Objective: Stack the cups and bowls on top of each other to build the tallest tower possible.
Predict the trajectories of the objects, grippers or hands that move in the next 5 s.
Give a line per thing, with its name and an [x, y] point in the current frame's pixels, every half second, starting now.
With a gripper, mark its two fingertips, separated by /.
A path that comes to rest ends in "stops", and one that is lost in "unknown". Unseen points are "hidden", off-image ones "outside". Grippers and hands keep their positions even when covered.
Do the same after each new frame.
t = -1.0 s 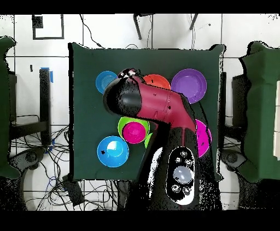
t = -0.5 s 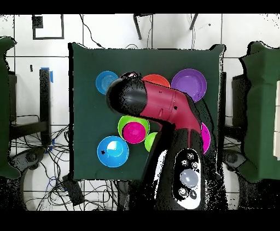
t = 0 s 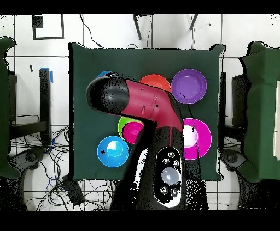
gripper: [118, 81]/[125, 89] [109, 85]/[116, 93] [105, 98]/[111, 105] [108, 115]/[114, 121] [105, 121]/[110, 128] [108, 122]/[112, 129] [113, 123]/[117, 130] [112, 128]/[116, 135] [107, 129]/[110, 137] [102, 133]/[106, 141] [103, 132]/[106, 140]

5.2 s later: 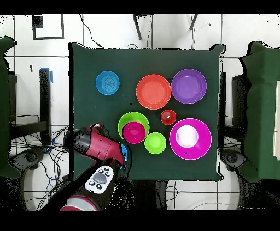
large blue bowl: [112, 155] [112, 157] [112, 160] [113, 162] [113, 162] [113, 162] [113, 162] [114, 166] [115, 170] hidden [106, 151]
gripper: [105, 129]/[108, 136] [107, 130]/[111, 137] [104, 132]/[108, 140] [103, 137]/[106, 144] [104, 138]/[106, 146] [102, 139]/[104, 148] [104, 142]/[105, 151] [114, 152]/[116, 159] [119, 156]/[119, 156] [112, 146]/[112, 146] [108, 138]/[108, 138]

